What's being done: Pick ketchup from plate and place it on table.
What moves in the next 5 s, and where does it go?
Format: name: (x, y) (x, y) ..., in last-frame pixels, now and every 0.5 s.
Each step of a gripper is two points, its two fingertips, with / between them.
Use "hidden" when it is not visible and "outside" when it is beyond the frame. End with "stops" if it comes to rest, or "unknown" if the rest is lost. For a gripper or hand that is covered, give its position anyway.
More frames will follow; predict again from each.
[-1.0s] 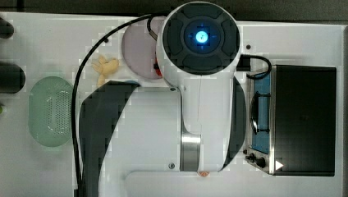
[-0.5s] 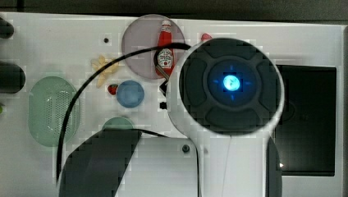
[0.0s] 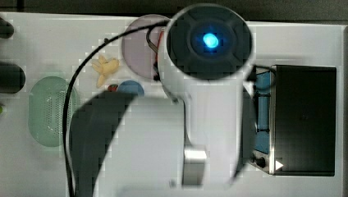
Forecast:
red ketchup bottle: (165, 51) hidden hidden (165, 51) (159, 49) (156, 47) (160, 43) (162, 29) (173, 44) (184, 60) (183, 82)
gripper: (199, 105)/(170, 78) (182, 87)/(155, 71) (182, 68)/(157, 61) (182, 63)/(158, 59) (176, 67)/(155, 65) (171, 66)/(152, 64) (172, 62)/(156, 60) (175, 51)/(157, 49) (181, 52)/(160, 47) (193, 93)/(173, 86) (195, 114)/(178, 107)

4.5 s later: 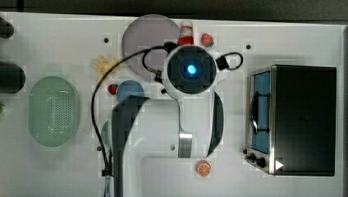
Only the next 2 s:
red ketchup bottle: (184, 59) (183, 81) (181, 103) (181, 109) (181, 109)
gripper: (192, 92)/(172, 84) (195, 113)/(178, 106) (193, 126)/(172, 117) (195, 114)/(172, 102) (202, 94)/(175, 74)

